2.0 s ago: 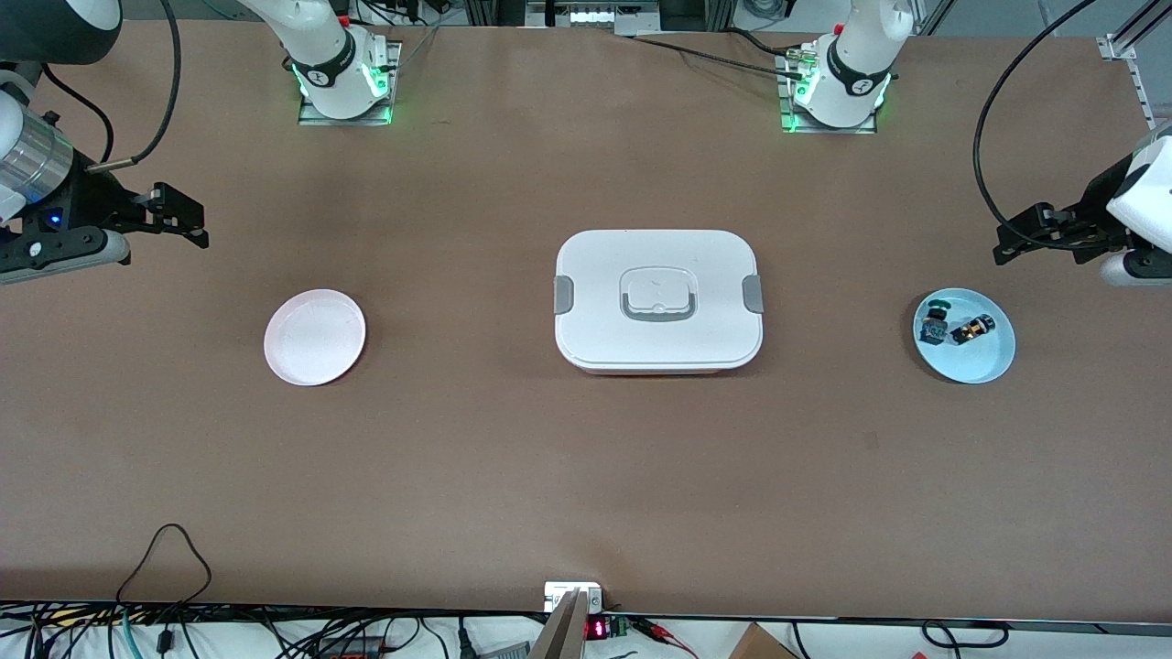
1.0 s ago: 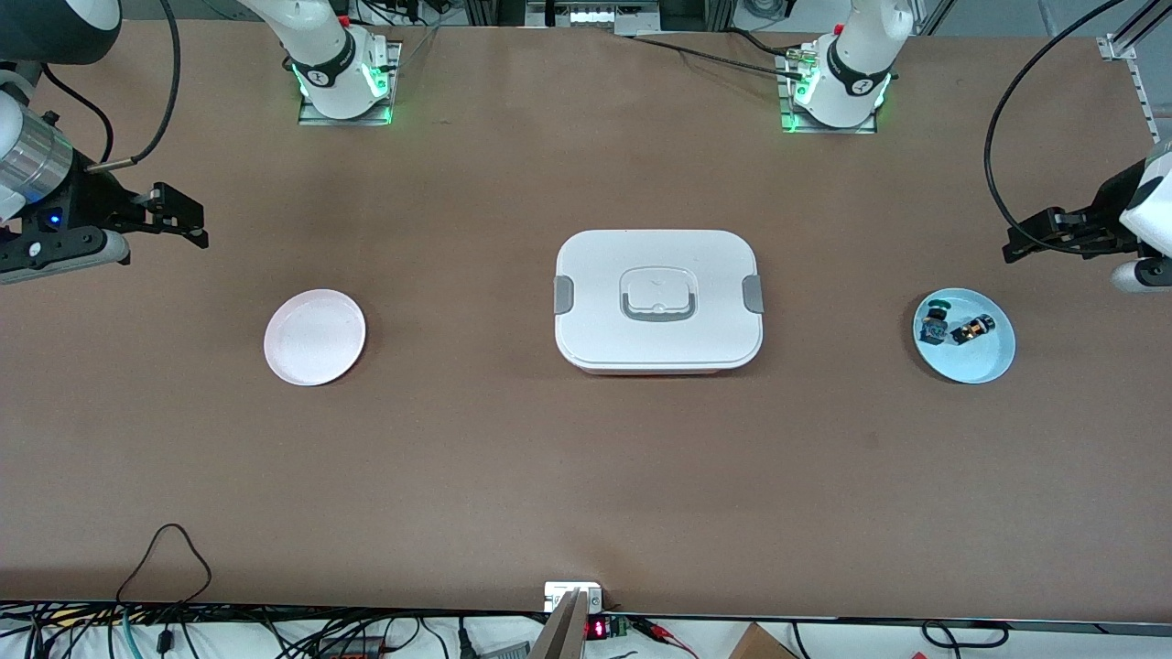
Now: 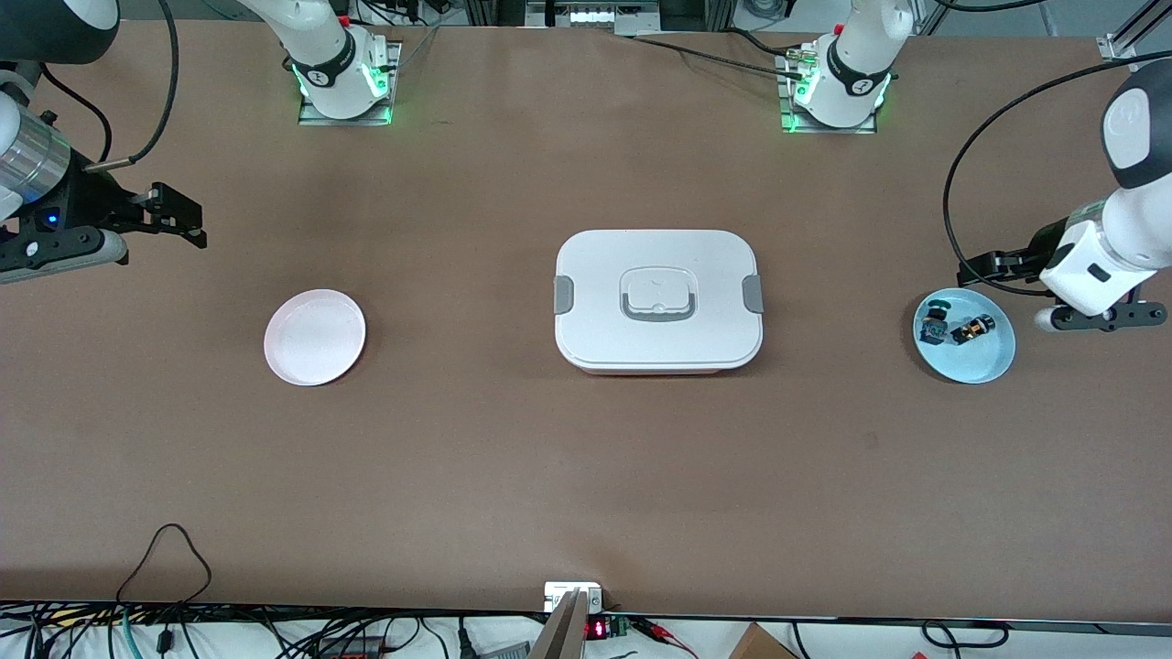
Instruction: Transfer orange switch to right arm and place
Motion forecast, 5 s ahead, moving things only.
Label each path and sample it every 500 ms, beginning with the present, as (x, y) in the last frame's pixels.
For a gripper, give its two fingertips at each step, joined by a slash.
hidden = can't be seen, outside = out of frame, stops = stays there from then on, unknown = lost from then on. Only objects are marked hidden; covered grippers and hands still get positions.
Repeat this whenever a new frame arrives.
robot's left gripper: (962, 280)/(1023, 276) (952, 282)/(1010, 276) (975, 298)/(1026, 294) (966, 307)/(1015, 303) (970, 319)/(1017, 315) (971, 330)/(1018, 328) (969, 332)/(1016, 330) (964, 335)/(1011, 334) (962, 336)/(1008, 335) stops

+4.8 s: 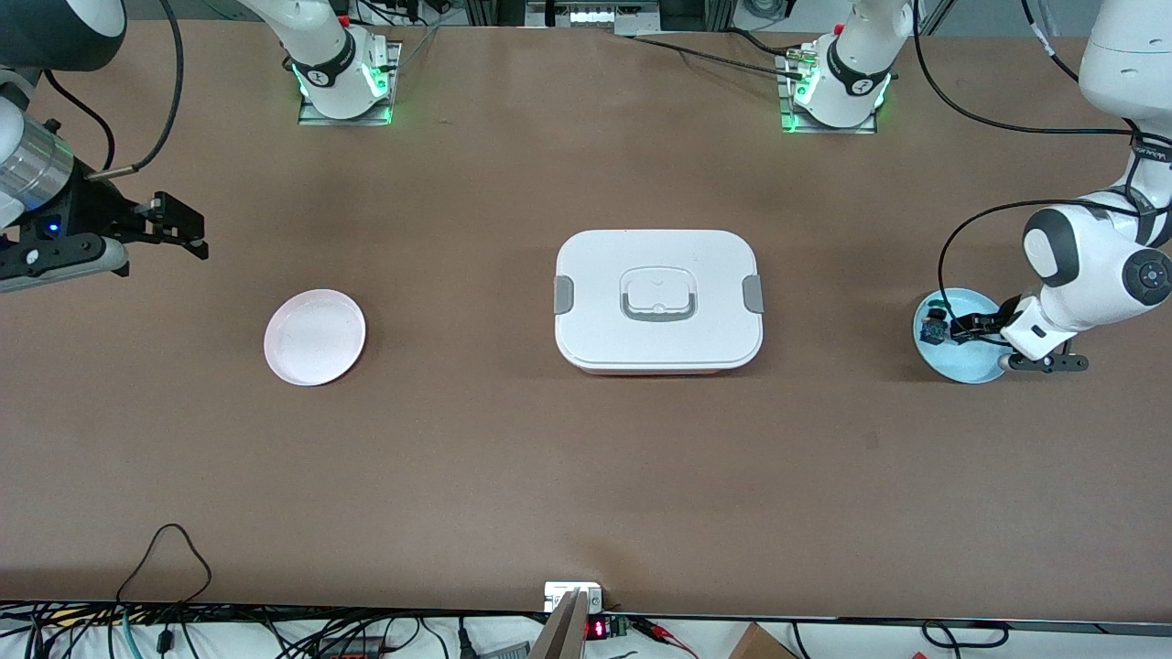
orange and black switch: (972, 329) (971, 329) (969, 329) (968, 328) (976, 325) (995, 324) (1013, 325) (1019, 329) (989, 333) (921, 325) (822, 286)
robot's left gripper: (954, 334)/(1000, 335) (954, 333)/(1000, 334) (957, 335)/(994, 335) (958, 334)/(995, 336) (967, 333)/(1006, 337) (992, 334)/(1035, 339) (1004, 331)/(1050, 338) (1011, 332)/(1056, 348) (970, 329)/(1002, 358) (903, 312)/(922, 359) (813, 248)/(812, 305)
robot's right gripper: (130, 269)/(202, 254) (143, 288)/(214, 272) (152, 280)/(224, 262) (152, 275)/(224, 257) (149, 275)/(220, 258) (155, 271)/(224, 257) (159, 267)/(228, 256) (163, 267)/(233, 256) (199, 248)/(261, 233) (269, 228)/(317, 205) (357, 213)/(381, 180)

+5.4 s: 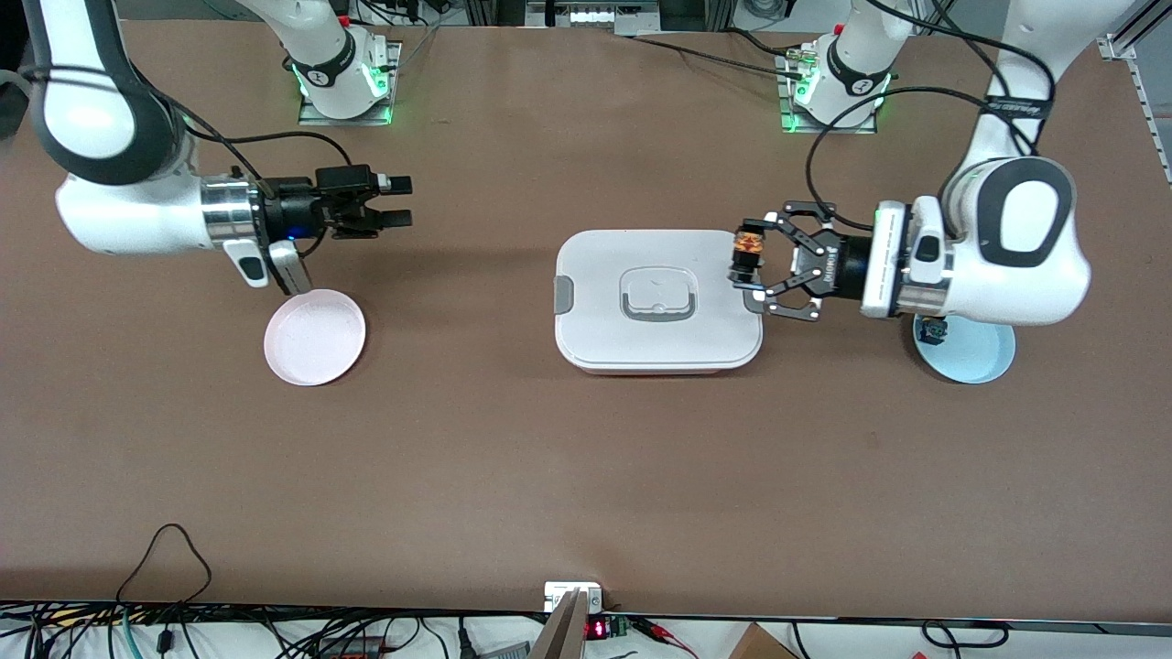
orange and black switch: (747, 253) (675, 235) (642, 218) (635, 215) (631, 213) (630, 212) (630, 212) (630, 212) (629, 214) (618, 223) (573, 230)
robot's left gripper: (744, 228)/(736, 283) (674, 207)/(660, 259) (641, 193)/(625, 244) (637, 189)/(621, 240) (632, 186)/(615, 237) (632, 186)/(615, 237) (632, 186)/(615, 237) (632, 188)/(615, 239) (638, 183)/(617, 246) (638, 184)/(618, 248) (655, 200)/(639, 265)
robot's right gripper: (410, 215)/(411, 185) (507, 228)/(504, 206) (574, 218)/(577, 203) (594, 212)/(599, 199) (617, 204)/(622, 194) (626, 209)/(632, 198) (633, 211)/(638, 204) (636, 212)/(639, 208) (635, 215)/(638, 211) (630, 220)/(632, 216) (585, 242)/(588, 236)

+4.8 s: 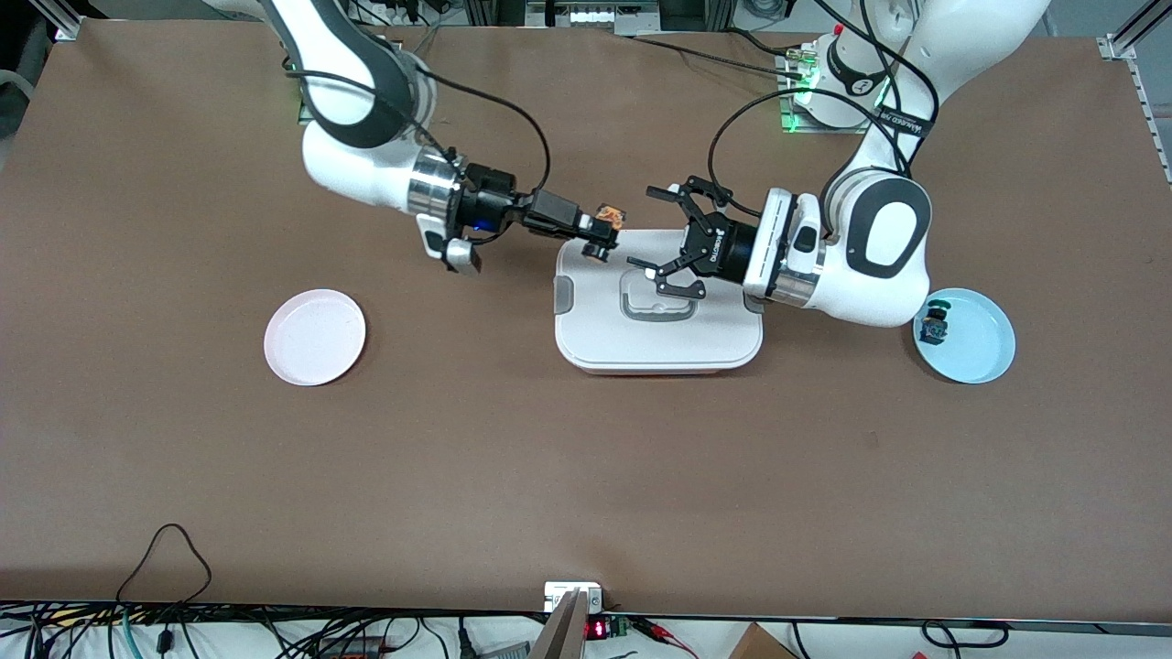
orange and black switch: (603, 232) (505, 226) (408, 219) (311, 213) (262, 247) (277, 290) (299, 326) (304, 328) (310, 330) stops
robot's left gripper: (646, 194)/(628, 258) (697, 219)/(685, 285) (781, 243)/(775, 307) (836, 247)/(832, 308) (890, 241)/(897, 294) (932, 264)/(975, 294) (960, 262)/(1019, 275) (947, 257)/(1011, 267) (975, 282)/(1046, 283) (994, 288)/(1067, 288) (987, 289)/(1059, 290)
robot's right gripper: (607, 234)/(610, 229) (523, 249)/(524, 241) (398, 221)/(398, 213) (307, 215)/(318, 208) (251, 248)/(270, 249) (271, 288)/(289, 291) (293, 325)/(309, 327) (293, 332)/(310, 330) (297, 336)/(315, 334) (299, 335)/(317, 333) (279, 339)/(308, 336)

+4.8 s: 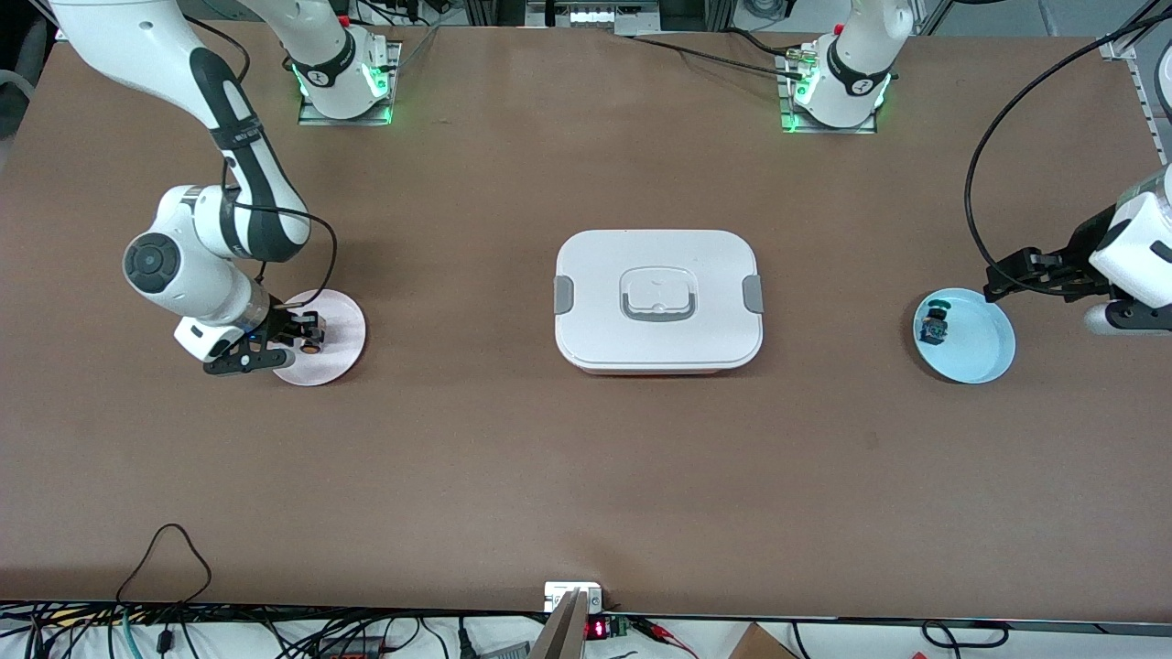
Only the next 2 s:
robot's left gripper: (988, 295)/(1060, 295) (986, 284)/(1059, 285) (988, 283)/(1061, 284) (990, 279)/(1063, 278) (988, 268)/(1062, 268)
robot's right gripper: (291, 341)/(314, 338) (238, 328)/(289, 323) (194, 259)/(257, 248) (166, 239)/(233, 227) (160, 242)/(227, 231)

